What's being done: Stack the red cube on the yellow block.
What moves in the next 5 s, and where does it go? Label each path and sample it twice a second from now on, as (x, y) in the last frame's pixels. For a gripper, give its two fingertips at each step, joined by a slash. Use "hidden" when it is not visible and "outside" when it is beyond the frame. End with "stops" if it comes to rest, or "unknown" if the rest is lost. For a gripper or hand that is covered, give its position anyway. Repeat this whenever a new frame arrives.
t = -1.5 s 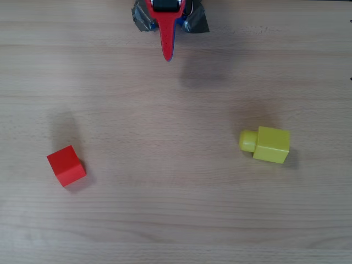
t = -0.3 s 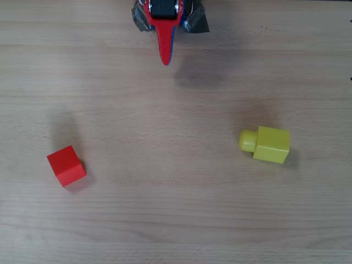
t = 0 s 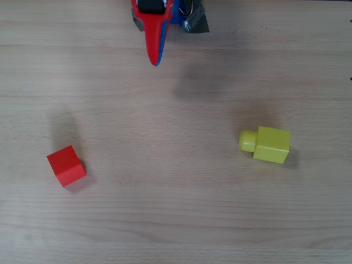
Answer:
red cube: (67, 166) (67, 166) (67, 166) (67, 166) (67, 166) (67, 166) (67, 166) (67, 166) (69, 166) (77, 164) (77, 164)
gripper: (156, 65)/(156, 65) (118, 63)/(118, 63) (75, 67)/(75, 67) (85, 100)/(57, 115) (83, 104)/(27, 127) (71, 135)/(9, 165) (89, 134)/(27, 168) (98, 127)/(34, 157) (99, 131)/(37, 161) (91, 148)/(45, 170) (98, 161)/(50, 184)

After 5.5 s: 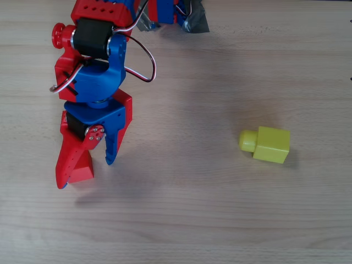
red cube: (77, 164) (77, 164) (82, 164) (100, 161) (112, 137) (153, 112) (208, 109) (252, 104) (260, 108) (268, 113) (274, 119)
gripper: (108, 165)/(66, 190) (92, 163)/(53, 180) (89, 163)/(68, 171) (98, 164)/(78, 172) (104, 141)/(83, 149) (149, 111)/(132, 118) (194, 120)/(185, 131) (247, 108)/(251, 119) (267, 101)/(277, 111) (258, 118)/(269, 130) (262, 124)/(274, 136)

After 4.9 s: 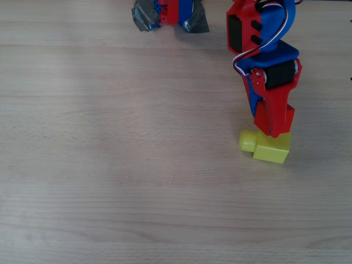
red cube: (274, 118) (278, 125) (274, 126) (269, 133) stops
gripper: (260, 122)/(272, 134) (265, 130)/(276, 142) (262, 129)/(273, 142) (259, 127)/(272, 143) (259, 127)/(273, 144) (259, 126)/(278, 150) (252, 110)/(277, 150) (204, 94)/(203, 125) (188, 69)/(188, 71) (174, 57)/(174, 57) (167, 62)/(167, 62)

